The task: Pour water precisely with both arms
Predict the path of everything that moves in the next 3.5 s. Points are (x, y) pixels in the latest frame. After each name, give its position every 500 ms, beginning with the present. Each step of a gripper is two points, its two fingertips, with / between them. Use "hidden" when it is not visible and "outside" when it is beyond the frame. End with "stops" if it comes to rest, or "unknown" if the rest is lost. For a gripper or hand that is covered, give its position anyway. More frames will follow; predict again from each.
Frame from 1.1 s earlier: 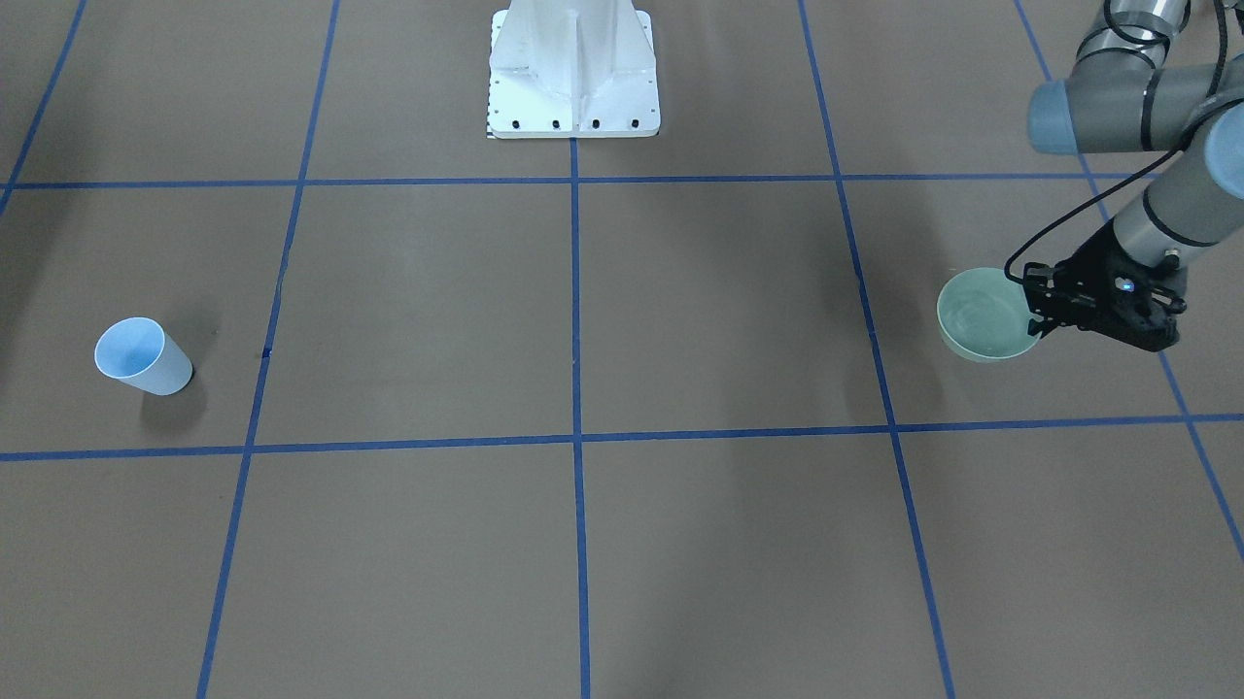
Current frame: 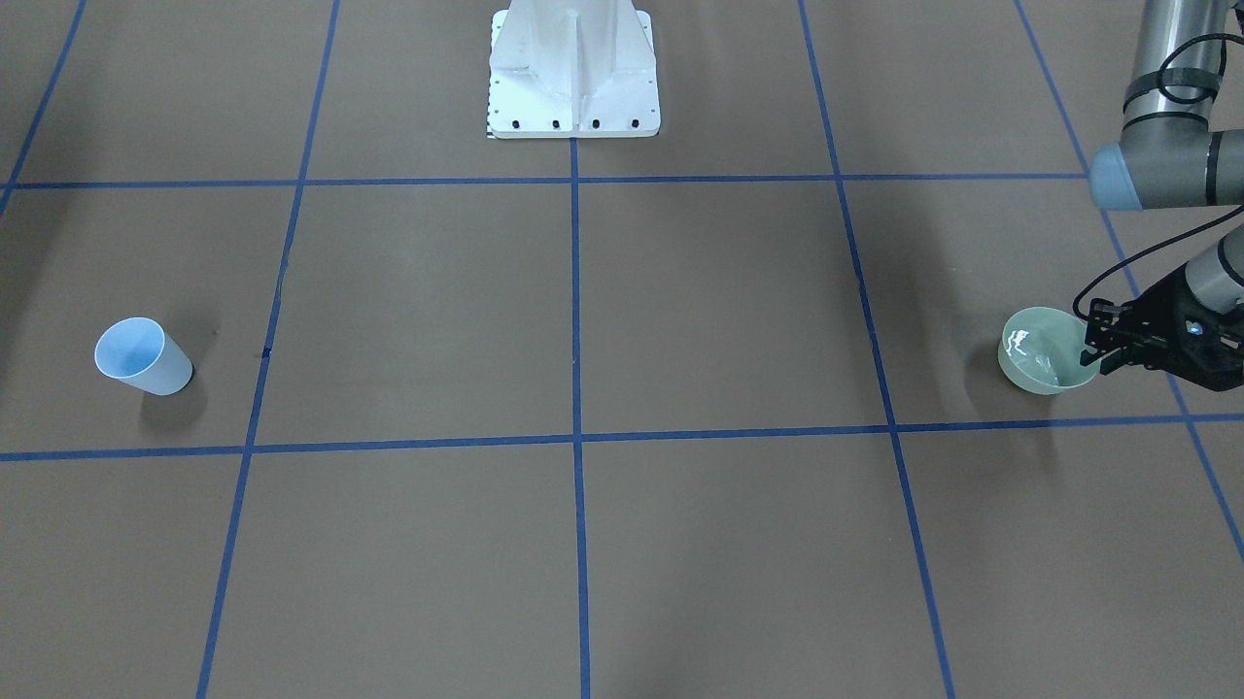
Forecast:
robot's left gripper: (1102, 370)/(1088, 364) (1227, 377)/(1152, 354) outside outside outside outside outside outside

